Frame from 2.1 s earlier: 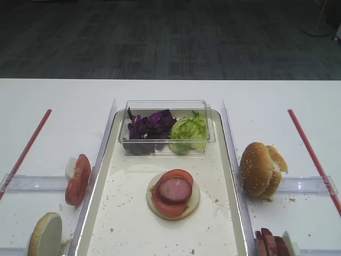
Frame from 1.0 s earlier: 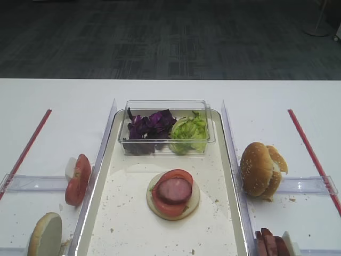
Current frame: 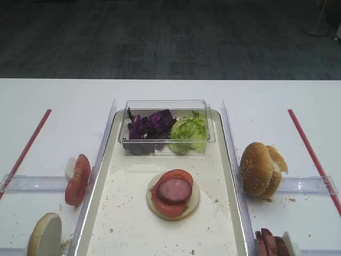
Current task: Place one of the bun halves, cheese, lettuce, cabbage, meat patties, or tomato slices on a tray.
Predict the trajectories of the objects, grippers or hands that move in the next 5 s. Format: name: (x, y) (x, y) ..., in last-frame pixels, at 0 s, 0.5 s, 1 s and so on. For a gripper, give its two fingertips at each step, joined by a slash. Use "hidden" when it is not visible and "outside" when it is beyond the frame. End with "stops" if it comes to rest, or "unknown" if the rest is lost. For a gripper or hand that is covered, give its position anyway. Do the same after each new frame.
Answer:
robot's left gripper: outside outside outside/(32, 134) (31, 111)/(59, 112) (92, 104)/(117, 108) (137, 113)/(159, 121) (144, 124)/(156, 129) (147, 124)/(157, 128) (149, 126)/(155, 129) (151, 131)/(152, 131) (152, 114)/(152, 114)

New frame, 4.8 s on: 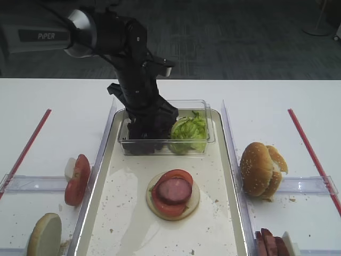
purple cabbage piece: hidden (145, 109) (139, 113) (123, 134) (116, 152) (135, 161) (158, 171) (162, 182) (166, 192) (168, 191) (170, 190)
robot's left gripper: (150, 128)/(151, 128) (150, 102)/(150, 102) (145, 106)/(146, 106) (136, 106)/(136, 106) (114, 141)/(115, 141) (142, 152)/(143, 153) (168, 168)/(168, 168) (173, 183)/(173, 183) (170, 183)/(170, 183) (159, 176)/(180, 192) (159, 175)/(181, 191)

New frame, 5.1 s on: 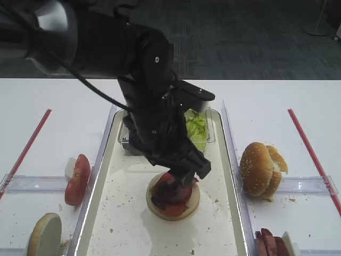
robot's left gripper: (161, 169)/(184, 186) (170, 136)/(195, 151) (78, 106)/(102, 113) outside/(26, 102) outside/(19, 105) outside outside outside outside outside outside

